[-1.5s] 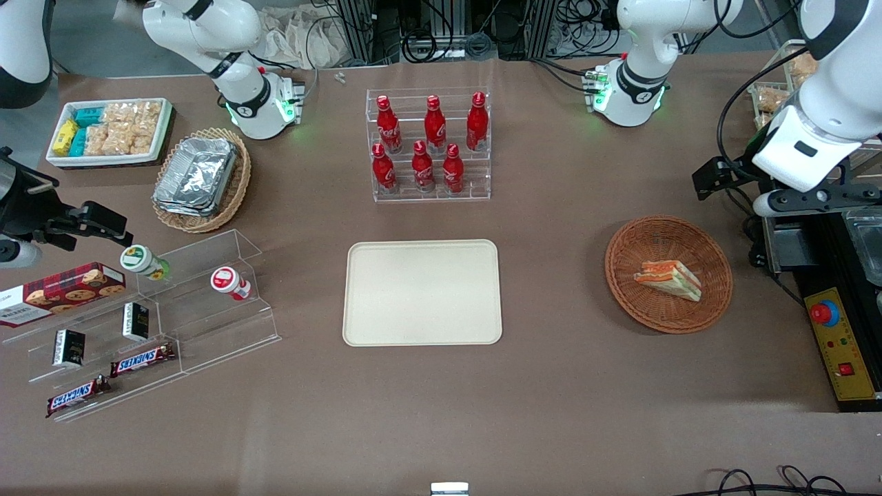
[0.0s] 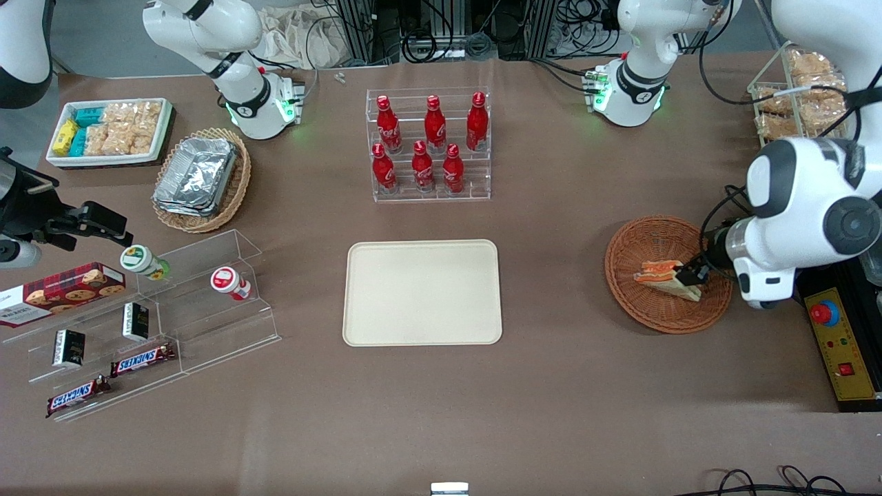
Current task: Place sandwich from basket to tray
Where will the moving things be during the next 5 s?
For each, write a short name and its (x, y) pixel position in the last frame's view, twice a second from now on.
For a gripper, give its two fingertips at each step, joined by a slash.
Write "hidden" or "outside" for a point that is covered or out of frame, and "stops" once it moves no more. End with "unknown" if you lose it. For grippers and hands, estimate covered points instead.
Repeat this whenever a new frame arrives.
wrapped triangular sandwich: (670, 280) (670, 280) (670, 280) (676, 272) (690, 254) (586, 248) (502, 273) (488, 298) (479, 297) stops
gripper: (680, 273)/(705, 241) (662, 285)/(680, 253) (656, 289)/(674, 259) (667, 285)/(674, 272) (681, 249)/(688, 242) (574, 227)/(583, 224) (487, 245)/(495, 245) (478, 276)/(486, 276) (466, 278)/(483, 281) (459, 280)/(498, 284) (515, 262)/(562, 260)

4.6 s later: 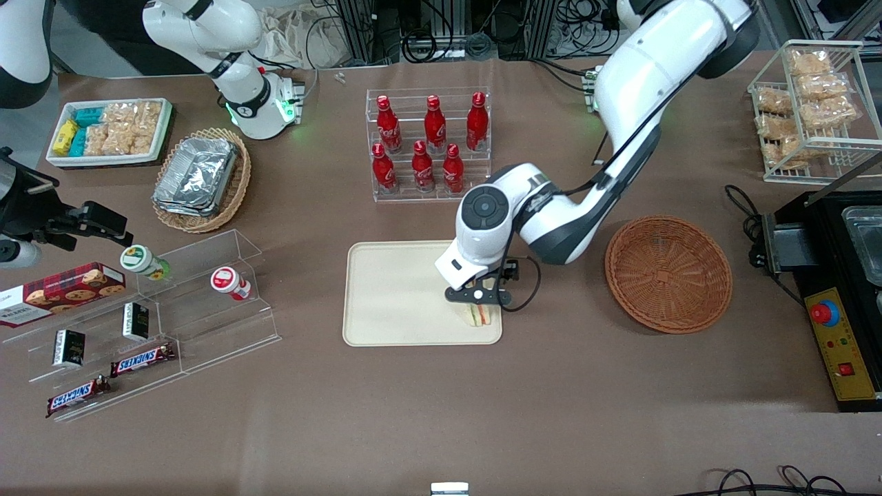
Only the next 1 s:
gripper: (462, 278)/(501, 281) (527, 259)/(575, 258) (615, 241)/(668, 239)

